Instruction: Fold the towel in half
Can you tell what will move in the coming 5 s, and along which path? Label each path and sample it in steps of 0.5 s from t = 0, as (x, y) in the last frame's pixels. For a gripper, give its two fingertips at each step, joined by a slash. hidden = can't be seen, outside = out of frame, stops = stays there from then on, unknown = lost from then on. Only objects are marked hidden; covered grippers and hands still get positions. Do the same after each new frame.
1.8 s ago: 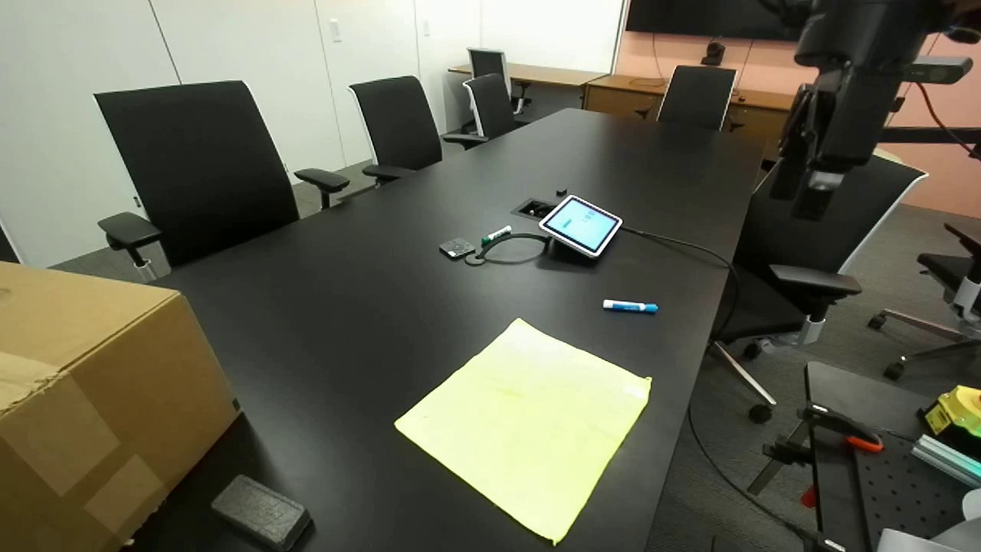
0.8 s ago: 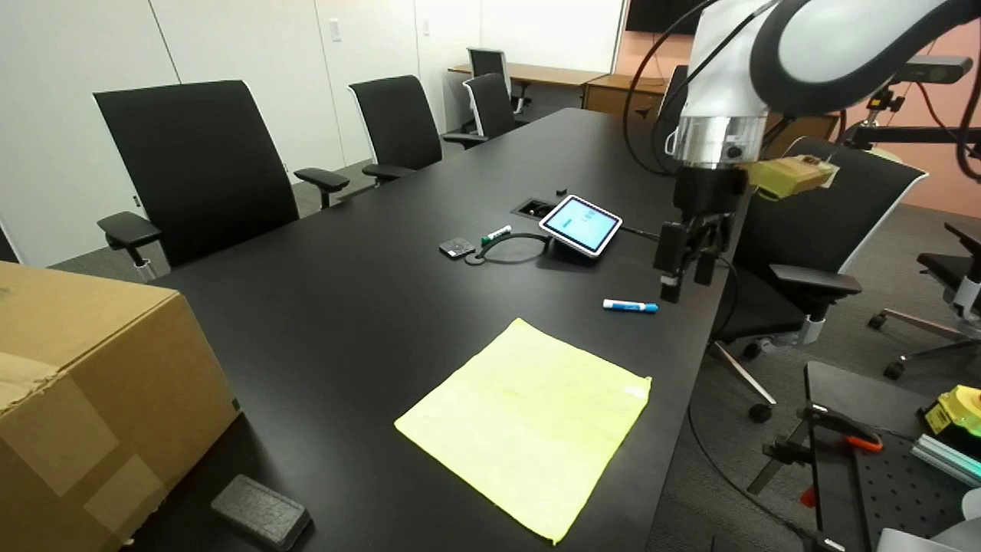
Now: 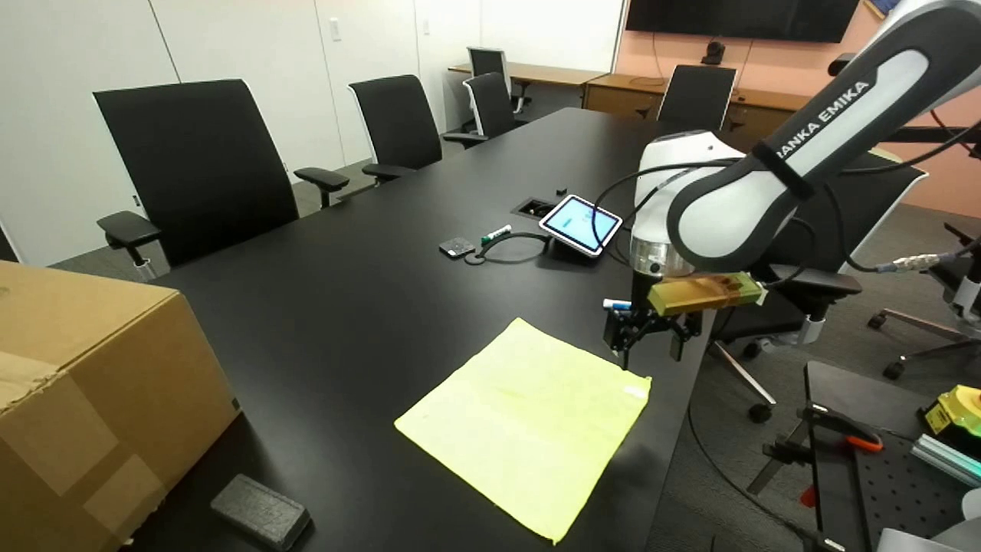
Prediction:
gripper: (672, 357)/(625, 367) (673, 372)/(622, 373) (667, 386)/(617, 384) (661, 388)/(613, 385) (654, 380)/(607, 375) (642, 395)/(596, 384) (642, 396)/(597, 385) (632, 396)/(605, 390) (628, 399)/(623, 398) (641, 395)/(633, 395) (618, 370)/(611, 372)

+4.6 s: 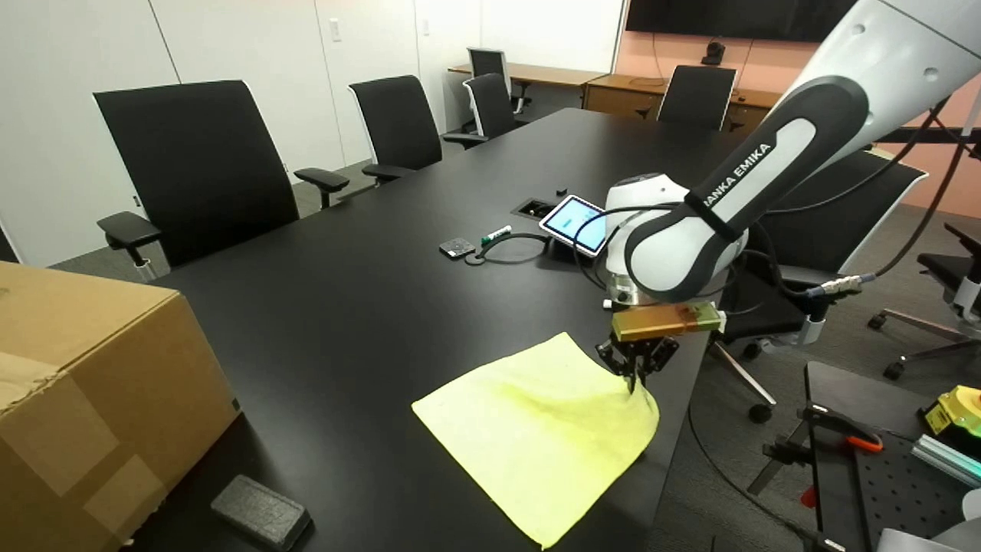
yellow towel: (541, 429) (532, 436) (523, 443) (518, 450) stops
gripper: (640, 390)/(633, 391) (608, 366)/(602, 369) (562, 379)/(557, 383) (534, 408)/(530, 418) (527, 391)/(514, 429) (551, 374)/(532, 415) (579, 391)/(553, 422) (569, 374)/(540, 395) (560, 359)/(537, 379) (553, 358)/(534, 379) (554, 370)/(536, 390)

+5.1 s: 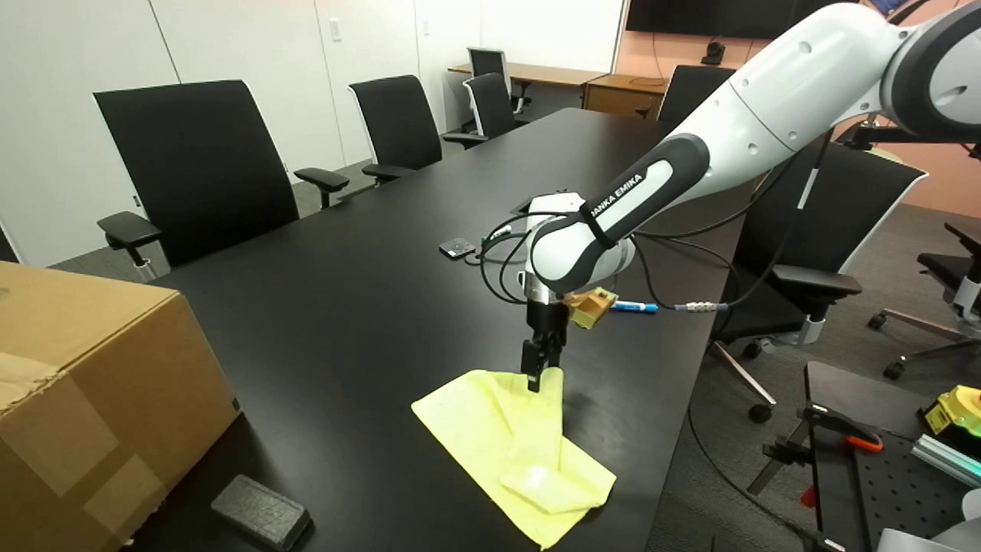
gripper: (553, 370)/(536, 390) (549, 375)/(532, 395) (548, 378)/(533, 399) (551, 379)/(538, 401) (550, 390)/(545, 402) (550, 397)/(549, 398) (549, 381)/(548, 384) (508, 369)/(507, 373) (468, 383)/(466, 391) (463, 357)/(448, 388) (500, 297)/(478, 329)

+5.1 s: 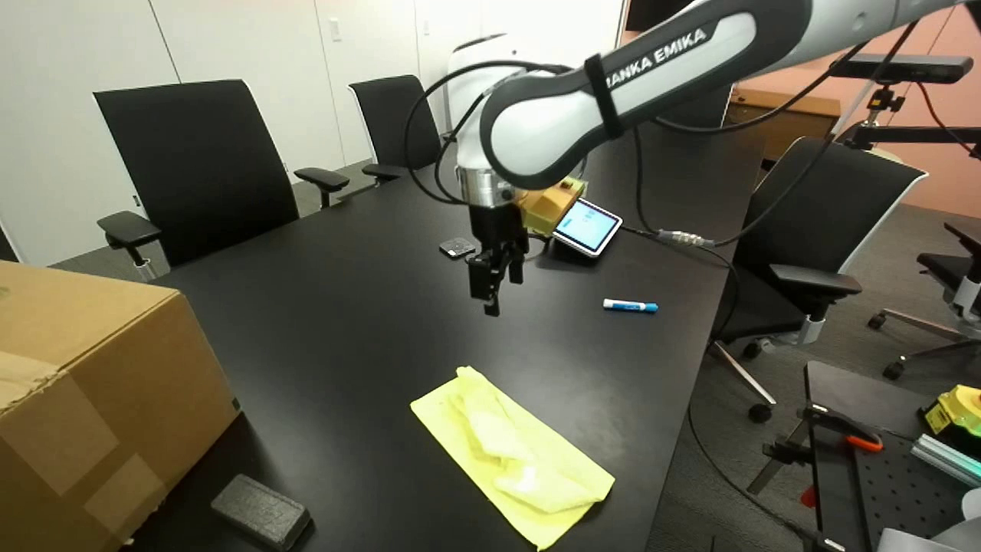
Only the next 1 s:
gripper: (517, 282)/(494, 312) (574, 229)/(555, 258) (672, 171)/(666, 202)

